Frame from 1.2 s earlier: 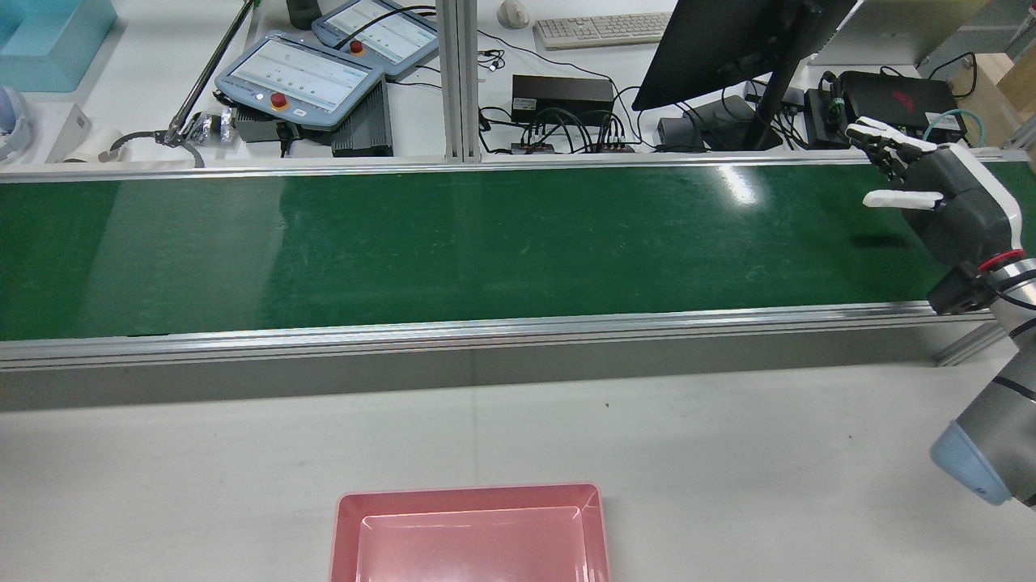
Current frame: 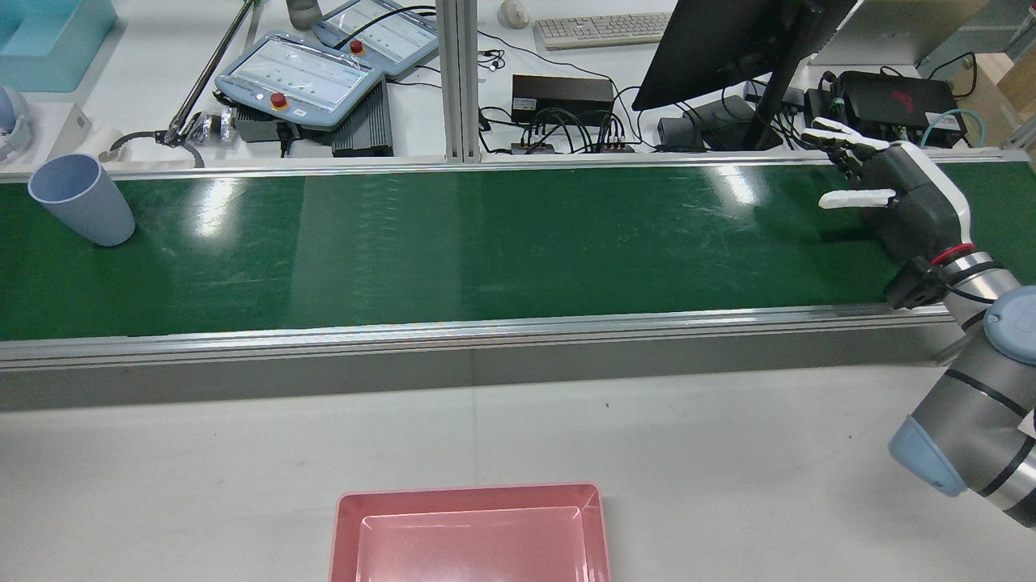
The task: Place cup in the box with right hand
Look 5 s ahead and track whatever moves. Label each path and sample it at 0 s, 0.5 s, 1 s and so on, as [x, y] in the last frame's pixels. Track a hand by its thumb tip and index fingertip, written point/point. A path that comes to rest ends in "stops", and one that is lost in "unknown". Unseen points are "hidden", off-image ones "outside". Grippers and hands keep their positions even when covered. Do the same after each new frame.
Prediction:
light blue plastic cup: [84, 199] [166, 197] [248, 194] [329, 192] [411, 190] [490, 187] [569, 185] [645, 184] [717, 182] [789, 181] [849, 178]
robot's right hand: [836, 163] [835, 165] [834, 166] [835, 167] [836, 167] [838, 172] [838, 175] [838, 174] [835, 173] [835, 174] [853, 180]

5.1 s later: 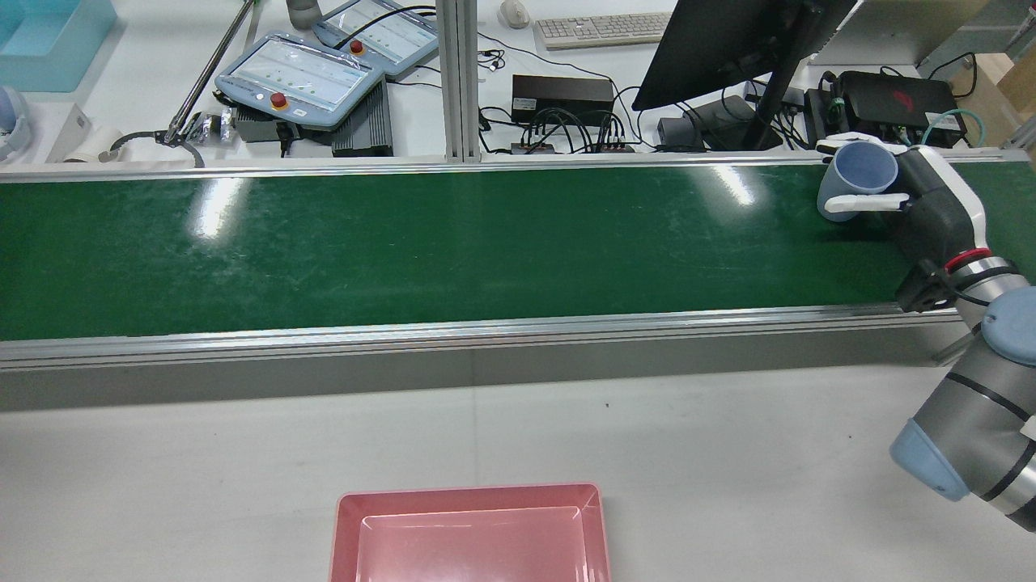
light blue plastic cup: [856, 178] [865, 173] [812, 166] [654, 330] [553, 453] [504, 535] [517, 536] [530, 538] [537, 534] stops
five-fingered robot hand: [826, 205]/[818, 144] [839, 178]/[833, 142] [781, 181]/[768, 129] [622, 368]/[599, 302] [529, 501]/[492, 419] [502, 574]/[448, 477] [603, 443]/[552, 348] [705, 312]/[655, 219] [861, 200]/[821, 126] [986, 136]/[955, 82] outside

